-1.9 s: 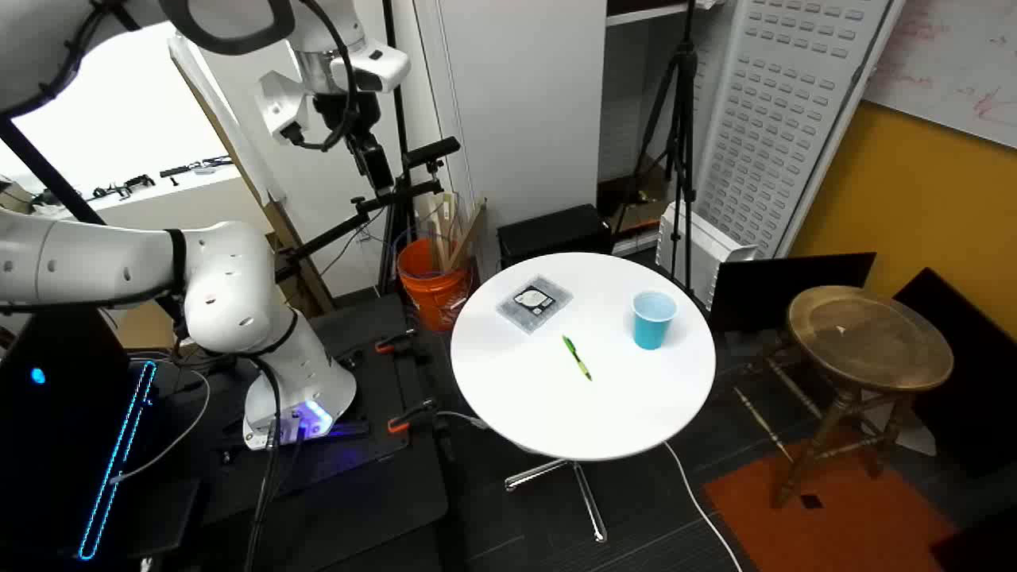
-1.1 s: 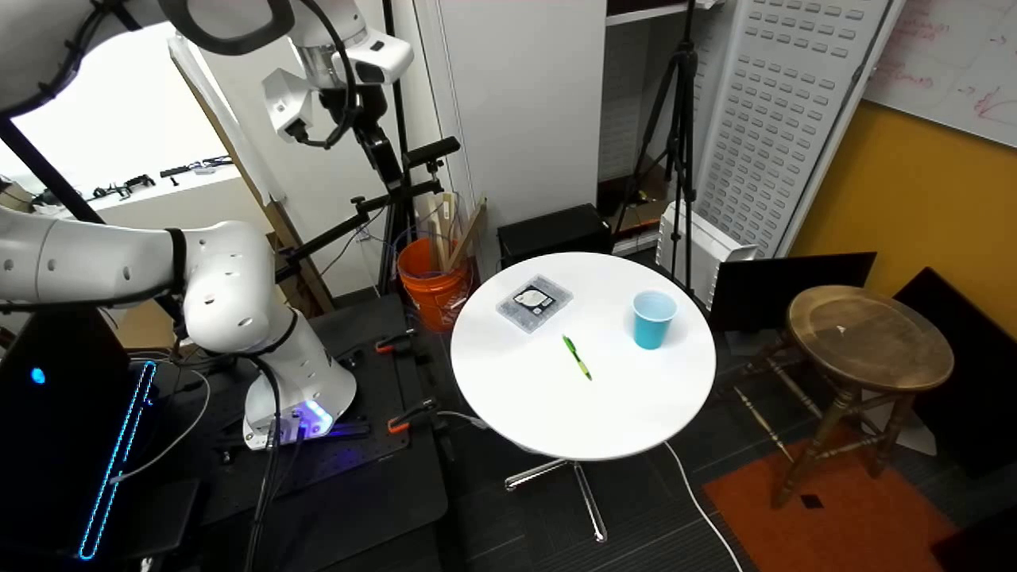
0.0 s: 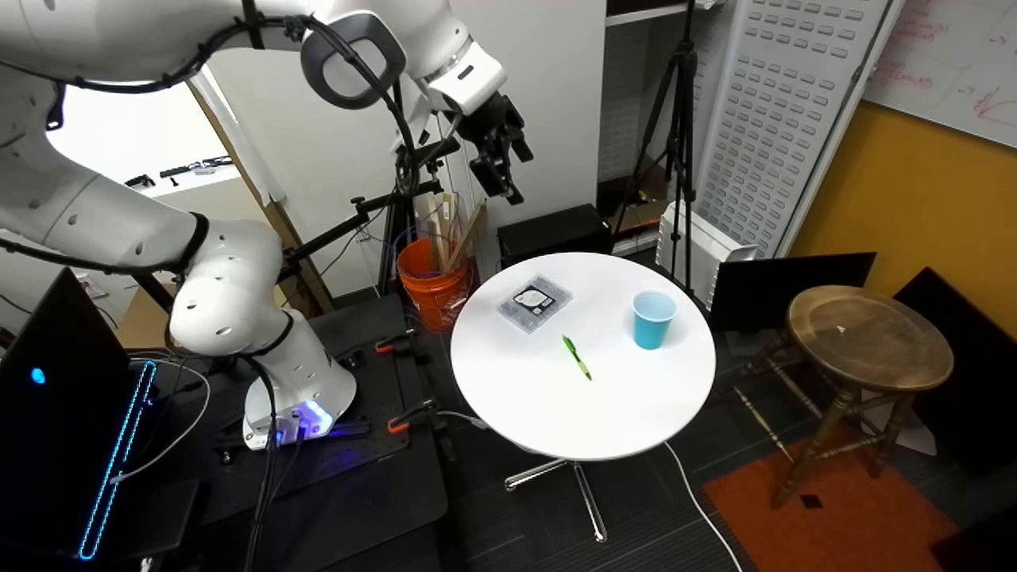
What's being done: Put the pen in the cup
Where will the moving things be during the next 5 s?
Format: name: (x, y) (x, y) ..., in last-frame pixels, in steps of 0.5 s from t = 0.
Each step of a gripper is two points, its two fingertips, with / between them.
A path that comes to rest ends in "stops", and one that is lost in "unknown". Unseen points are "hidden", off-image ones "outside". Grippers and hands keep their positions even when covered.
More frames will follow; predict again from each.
gripper: (520, 199)/(527, 160) (533, 234)/(556, 195) (533, 234)/(556, 195) (546, 250)/(575, 212) (554, 281)/(585, 247) (558, 305)/(590, 274) (560, 325)/(595, 299) (570, 361)/(607, 341) (573, 364)/(607, 342) (571, 361)/(604, 338) (565, 366)/(597, 345)

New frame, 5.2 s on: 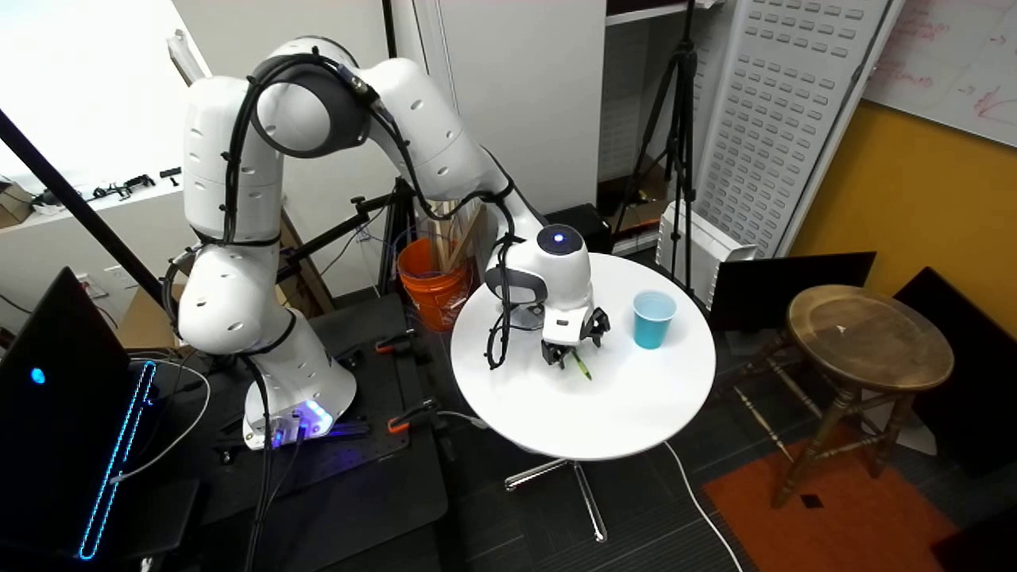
green pen: (577, 357) (577, 357) (577, 357) (578, 357) (581, 357) (583, 356) (590, 355) (604, 348) (621, 333) (640, 312) (660, 299)
gripper: (563, 367)/(596, 346) (564, 367)/(596, 346) (566, 365)/(597, 345) (564, 373)/(596, 354) (578, 370)/(593, 360) (587, 365)/(591, 362) (594, 365)/(598, 362) (603, 360)/(607, 357) (625, 343)/(629, 340) (642, 323)/(646, 319) (670, 302)/(674, 297)

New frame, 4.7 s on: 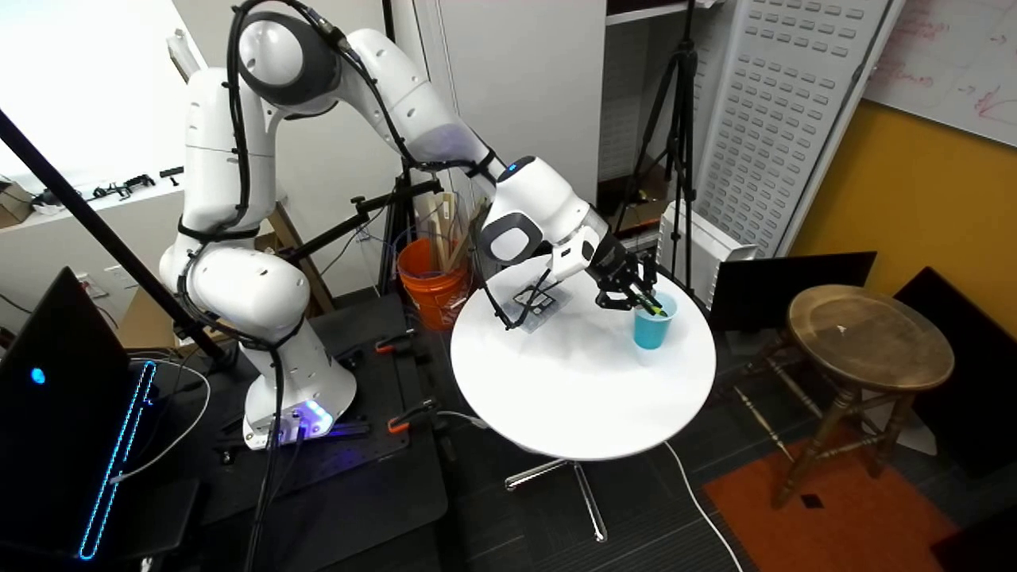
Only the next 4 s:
green pen: (648, 302) (670, 297) (683, 294) (681, 294) (675, 298) (667, 307) (659, 317) stops
gripper: (654, 312)/(658, 308) (683, 299)/(687, 294) (694, 298)/(698, 294) (693, 291)/(695, 286) (681, 294)/(684, 290) (667, 303)/(678, 288) (654, 306)/(675, 277) (648, 304)/(676, 272) (640, 293)/(672, 259)

